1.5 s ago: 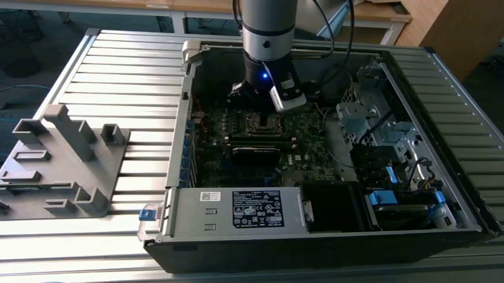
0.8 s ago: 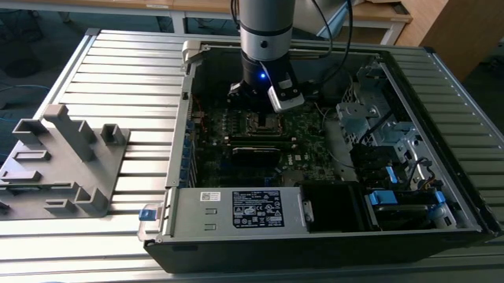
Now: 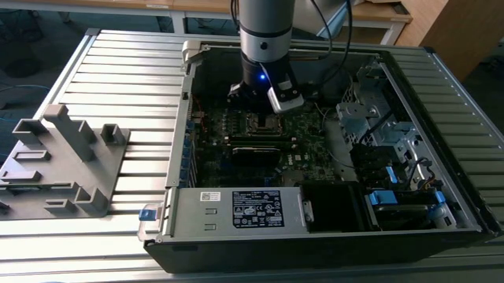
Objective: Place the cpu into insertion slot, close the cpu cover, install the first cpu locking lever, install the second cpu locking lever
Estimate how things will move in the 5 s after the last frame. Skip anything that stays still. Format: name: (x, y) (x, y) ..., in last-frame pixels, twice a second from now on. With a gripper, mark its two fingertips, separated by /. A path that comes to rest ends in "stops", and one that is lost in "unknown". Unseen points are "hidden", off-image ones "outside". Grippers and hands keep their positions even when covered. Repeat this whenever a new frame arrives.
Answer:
gripper: (262, 125)/(262, 125) (262, 126)/(262, 126) (262, 126)/(261, 126) (262, 127)/(261, 127) (262, 127)/(261, 127) (261, 128)/(261, 128) (260, 128)/(260, 128) (259, 129)/(258, 129) (257, 129)/(257, 129) (255, 130)/(255, 130) (253, 131)/(252, 131)

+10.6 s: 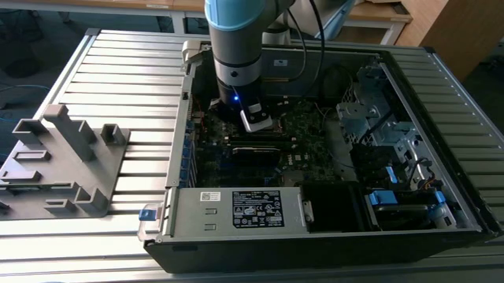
gripper: (243, 134)/(243, 134) (242, 134)/(241, 134) (242, 134)/(241, 134) (242, 131)/(242, 131) (242, 127)/(242, 127) (242, 127)/(242, 127) (247, 127)/(247, 127) (254, 127)/(254, 127) (260, 127)/(260, 127) (260, 123)/(260, 123) (261, 121)/(261, 121)

